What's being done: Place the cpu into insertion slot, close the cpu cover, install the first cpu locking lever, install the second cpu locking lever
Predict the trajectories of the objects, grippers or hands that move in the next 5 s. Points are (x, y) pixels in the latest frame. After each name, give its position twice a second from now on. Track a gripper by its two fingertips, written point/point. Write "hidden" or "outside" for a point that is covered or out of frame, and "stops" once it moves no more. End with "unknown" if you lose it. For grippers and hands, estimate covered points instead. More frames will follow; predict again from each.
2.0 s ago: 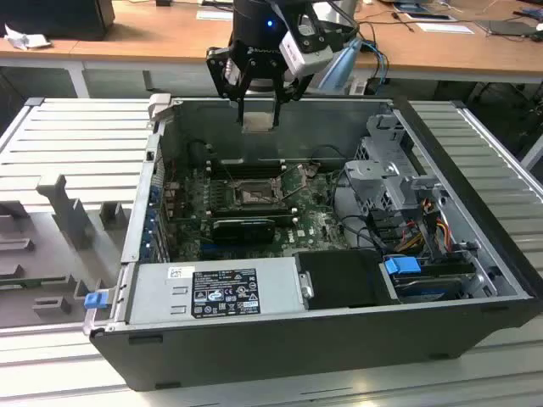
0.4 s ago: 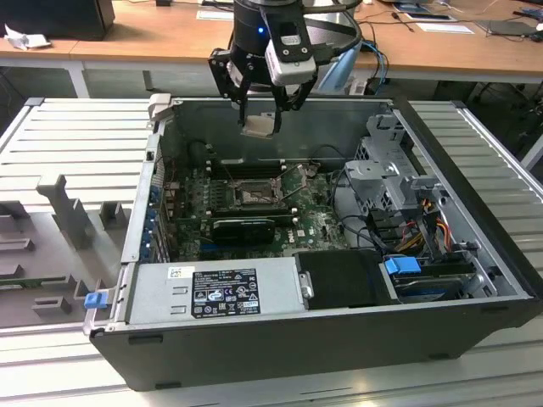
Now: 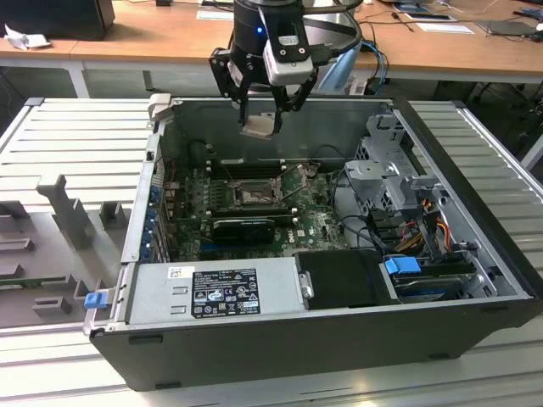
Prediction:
silver CPU chip: (259, 126) (260, 127) (261, 127) (262, 127) (263, 128) (264, 129) (265, 130) (266, 131) stops
gripper: (275, 131)/(247, 125) (276, 132)/(248, 124) (276, 133)/(250, 124) (277, 134)/(252, 124) (277, 135)/(253, 124) (277, 137)/(256, 124) (277, 139)/(258, 124) (276, 140)/(260, 125) (276, 141)/(262, 125) stops

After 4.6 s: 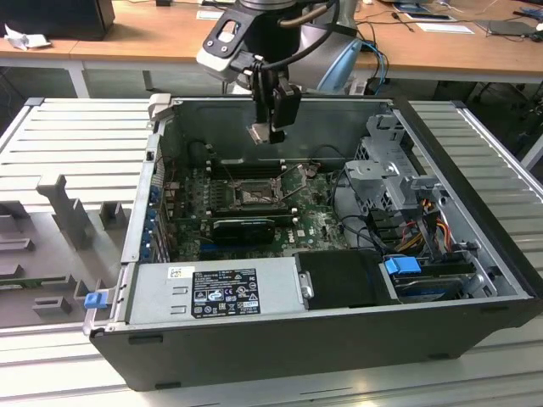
silver CPU chip: (267, 132) (268, 133) (268, 135) (268, 137) (268, 139) (268, 142) (268, 145) (267, 149) (267, 151) (267, 154) (266, 159)
gripper: (275, 143)/(264, 126) (274, 144)/(266, 126) (274, 145)/(267, 127) (273, 147)/(268, 129) (273, 149)/(268, 131) (272, 152)/(269, 134) (272, 156)/(268, 137) (271, 160)/(268, 142) (271, 162)/(268, 144) (270, 164)/(267, 146) (270, 169)/(267, 151)

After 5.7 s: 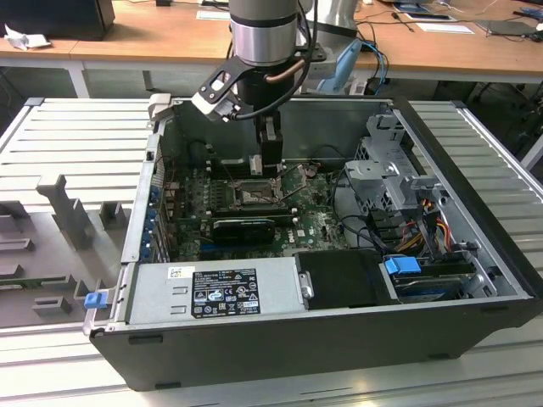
silver CPU chip: (266, 165) (265, 168) (265, 170) (265, 174) (265, 176) (264, 178) stops
gripper: (269, 175)/(266, 157) (269, 179)/(266, 161) (269, 183)/(266, 164) (268, 186)/(265, 168) (268, 188)/(265, 169) (267, 189)/(265, 171) stops

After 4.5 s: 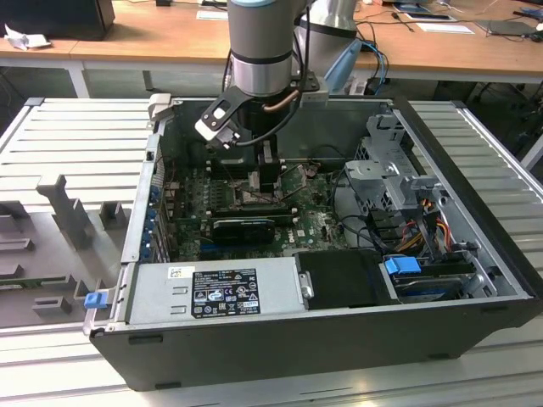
silver CPU chip: (264, 181) (264, 181) (263, 182) (263, 183) (261, 185) (260, 187) (258, 188) stops
gripper: (266, 192)/(264, 174) (266, 193)/(264, 175) (266, 193)/(263, 175) (265, 193)/(263, 176) (262, 196)/(260, 179) (260, 197)/(258, 180) (260, 199)/(257, 182) stops

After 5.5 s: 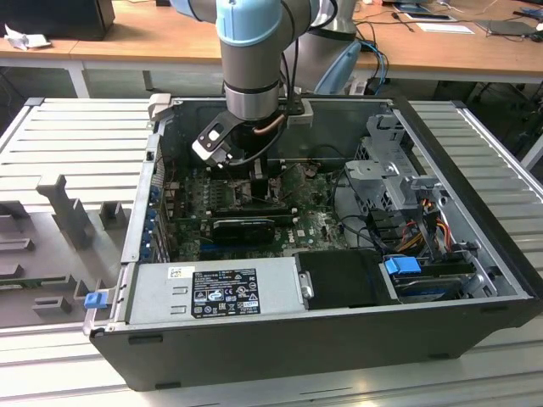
gripper: (258, 203)/(256, 186) (258, 203)/(256, 186) (258, 204)/(256, 184) (258, 199)/(256, 183) (258, 194)/(257, 187) (258, 190)/(258, 189) (258, 189)/(258, 189) (258, 189)/(258, 188) (260, 188)/(260, 188) (263, 188)/(263, 188) (264, 187)/(264, 186)

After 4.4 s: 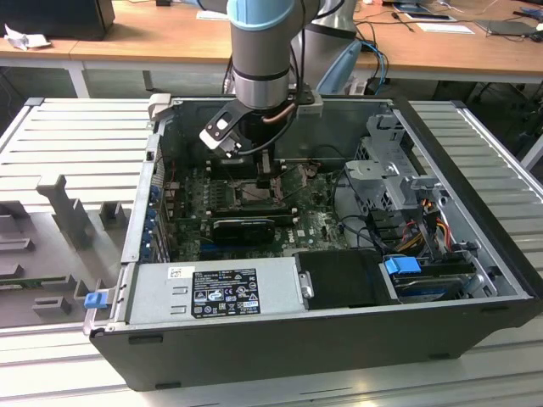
gripper: (263, 188)/(263, 188) (264, 187)/(264, 186) (266, 187)/(266, 186) (268, 184)/(268, 184) (269, 177)/(269, 177) (278, 175)/(278, 175) (285, 172)/(285, 172) (304, 172)/(304, 171) (313, 172)/(313, 172) (317, 175)/(316, 175) (315, 177)/(315, 177)

